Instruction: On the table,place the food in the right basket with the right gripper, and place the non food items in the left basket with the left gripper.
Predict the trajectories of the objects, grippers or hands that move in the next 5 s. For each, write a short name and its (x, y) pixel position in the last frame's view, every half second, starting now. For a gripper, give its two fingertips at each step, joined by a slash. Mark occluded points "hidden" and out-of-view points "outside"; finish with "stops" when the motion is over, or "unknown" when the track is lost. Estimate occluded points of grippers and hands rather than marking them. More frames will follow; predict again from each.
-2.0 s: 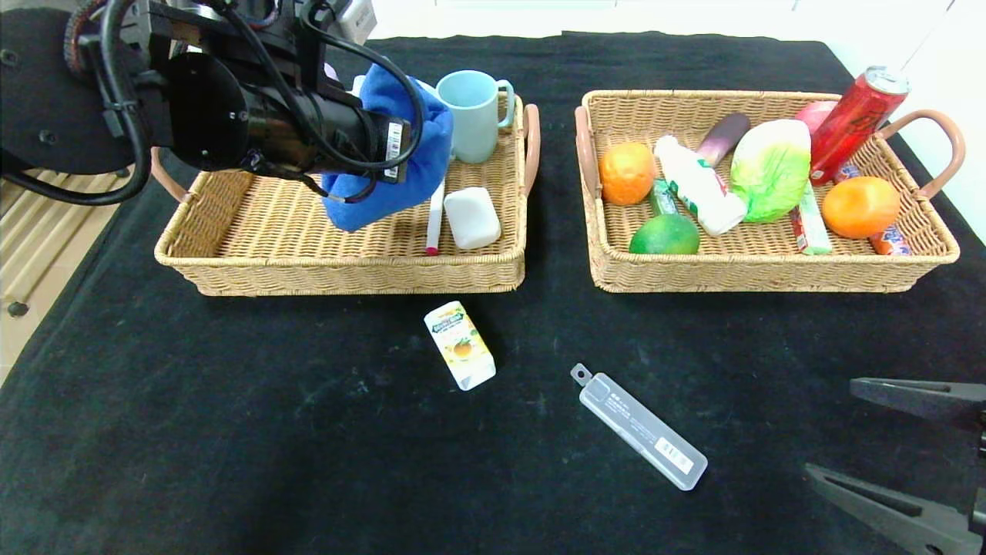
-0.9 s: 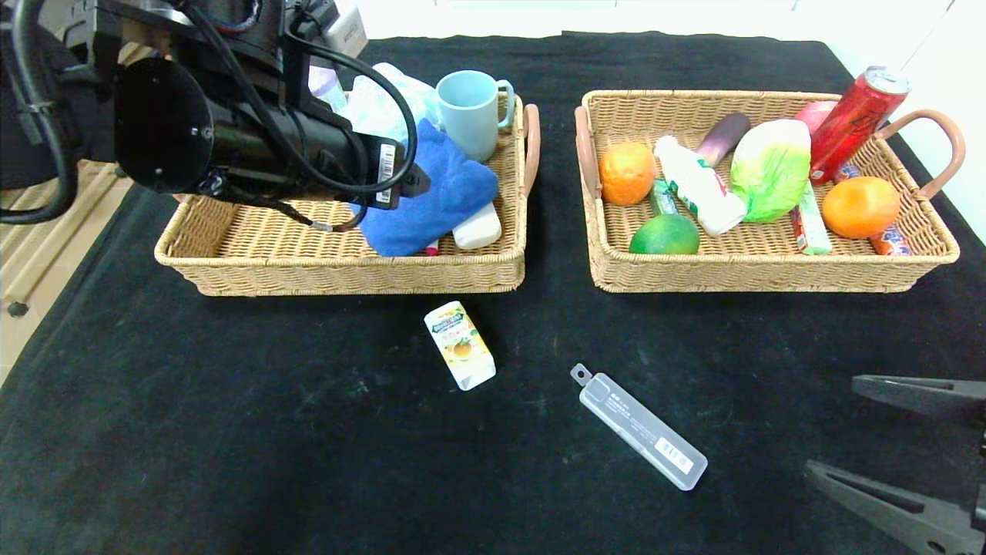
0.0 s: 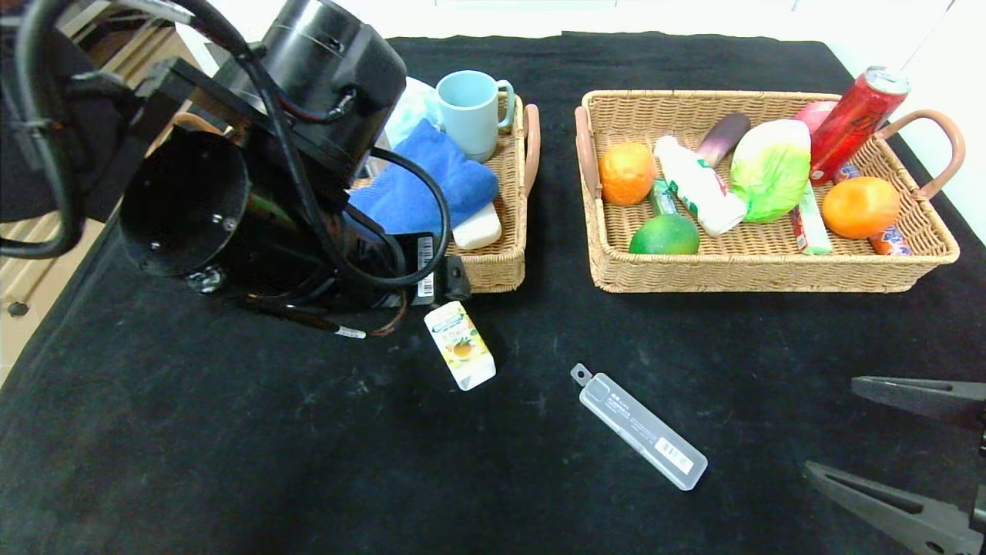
small juice carton: (459, 345) (459, 345) (459, 345) (456, 348) (454, 351) (451, 349) (444, 340) (471, 281) (549, 204) (615, 172) (643, 170)
left gripper: (468, 290)/(397, 259) (496, 314)/(409, 322) (491, 333)/(404, 348) (485, 339)/(414, 350) (478, 345)/(424, 352) (474, 344)/(424, 350) (470, 337)/(418, 340) (498, 279)/(444, 274) (574, 211)/(521, 199) (638, 185)/(589, 169) (666, 184)/(620, 165)
right gripper: (806, 466)/(852, 384) (803, 470)/(849, 387) (800, 472)/(846, 388) (798, 471)/(844, 388) (797, 470)/(843, 388) (797, 469)/(844, 387) (800, 464)/(847, 383) (810, 451)/(858, 373) (835, 432)/(885, 354) (893, 400)/(937, 324) (951, 382)/(980, 310)

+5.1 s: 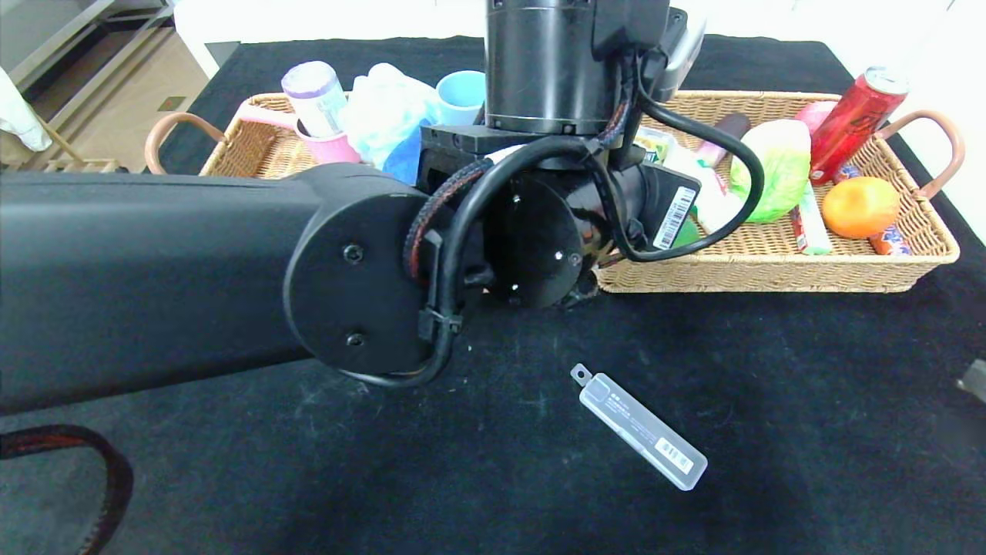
left gripper: (670, 183)/(624, 165) (665, 194)/(623, 173) (660, 204)/(622, 181) (667, 208)/(614, 177) (675, 213)/(608, 175) (680, 234)/(604, 201) (683, 272)/(592, 253) (674, 306)/(570, 301) (657, 332)/(536, 341) (572, 352)/(462, 348) (476, 370)/(383, 349)
right gripper: (958, 379)/(984, 308) outside outside outside outside outside (951, 366)/(977, 300) (914, 368)/(956, 305) (887, 379)/(932, 319) (855, 399)/(906, 338) (823, 420)/(879, 357)

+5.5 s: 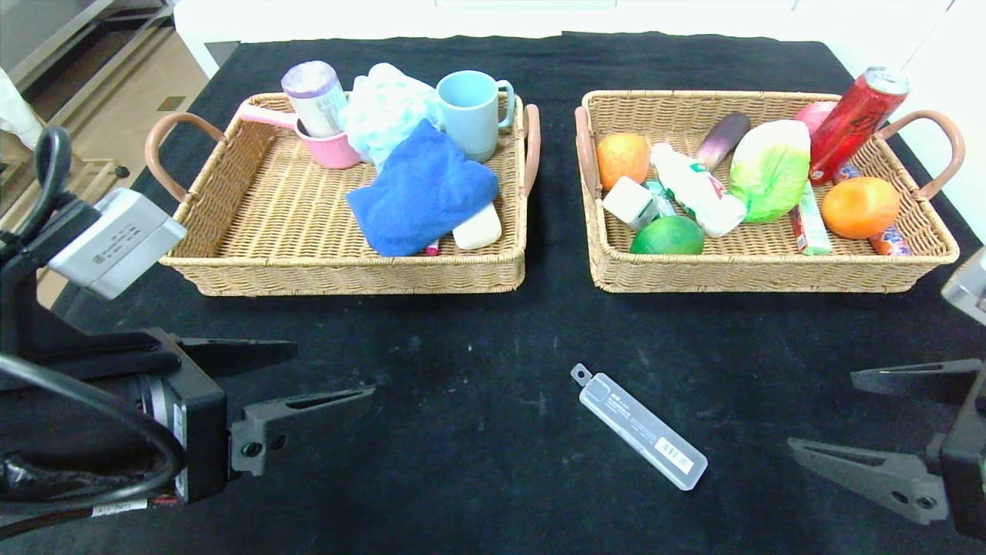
clear plastic case: (641, 429) (641, 429) (641, 429) (641, 429) (641, 429) (641, 429) (641, 429) (640, 430) (639, 435) (642, 435) (610, 375)
left gripper: (374, 390)/(297, 350) (357, 409)/(283, 354) (338, 407)/(262, 347) (317, 410)/(241, 340) (302, 416)/(227, 337) (292, 425)/(219, 338) (290, 431)/(218, 340) (291, 433)/(219, 342) (292, 436)/(221, 344) stops
right gripper: (789, 442)/(850, 378) (760, 470)/(823, 394) (735, 472)/(796, 388) (669, 461)/(733, 380) (626, 454)/(691, 378) (605, 452)/(669, 380) (606, 454)/(667, 390) (617, 454)/(664, 409) (630, 453)/(660, 427) (631, 453)/(662, 427) (596, 398)/(635, 376)

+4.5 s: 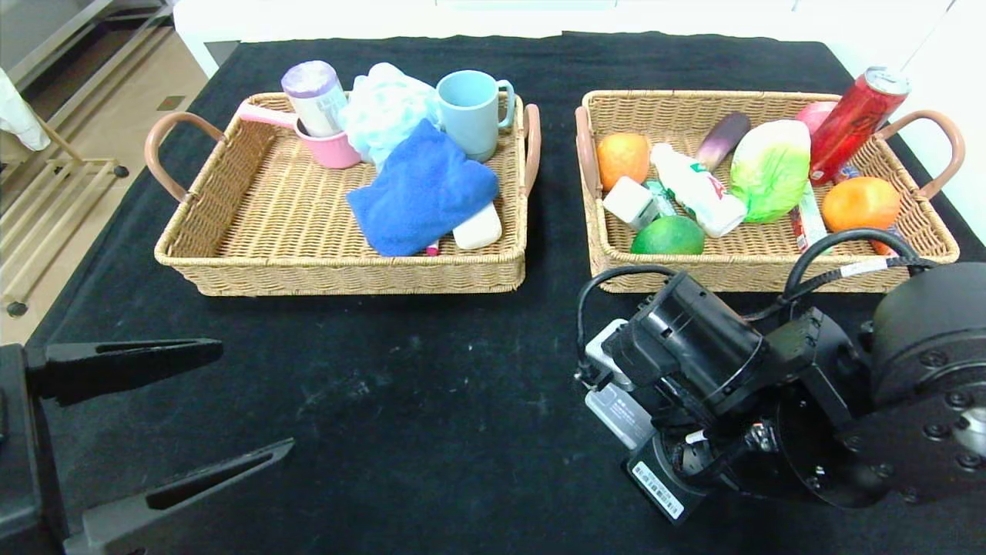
clear plastic case: (644, 439) (612, 379) (532, 271) (502, 219) (481, 177) (478, 170) (478, 170) (488, 187) (501, 208) stops
left gripper: (294, 442)/(223, 347) (294, 442)/(222, 347) (278, 436)/(206, 336) (275, 437)/(203, 336) (274, 439)/(202, 337) (280, 443)/(208, 342) (286, 446)/(215, 347) (288, 446)/(217, 348) (288, 445)/(216, 346) (284, 438)/(210, 343) (262, 397)/(168, 322)
right gripper: (633, 456)/(664, 430) (599, 401)/(637, 380) (517, 297)/(559, 279) (483, 247)/(527, 232) (458, 207)/(502, 193) (454, 202)/(499, 188) (454, 202)/(498, 188) (447, 197)/(514, 179) (447, 197)/(542, 172) (504, 243)/(609, 204) (691, 309)/(773, 251)

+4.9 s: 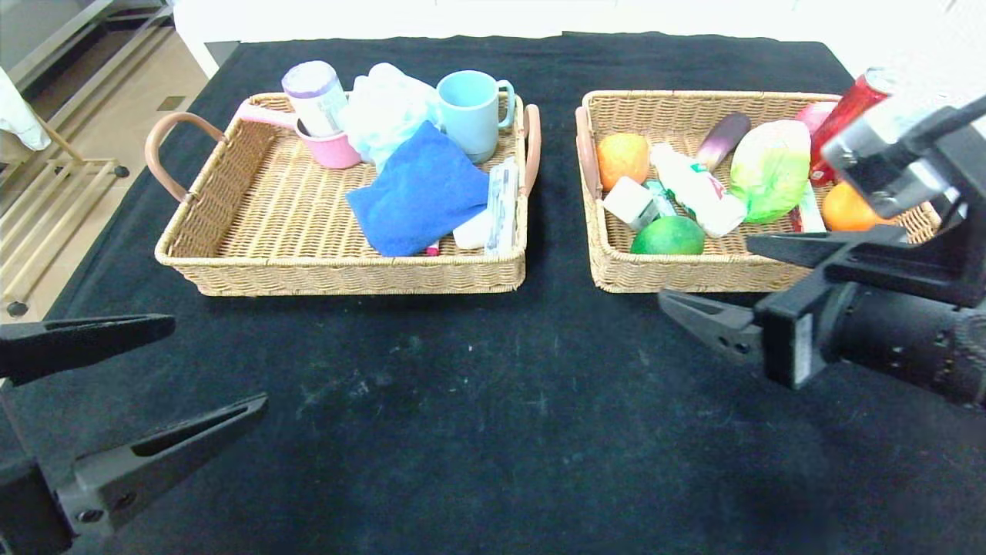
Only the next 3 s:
left gripper: (268, 399)/(176, 322) (221, 381)/(117, 320) (83, 459)/(35, 399) outside outside outside outside
right gripper: (659, 298)/(747, 242) (898, 382)/(946, 313) outside outside outside outside outside

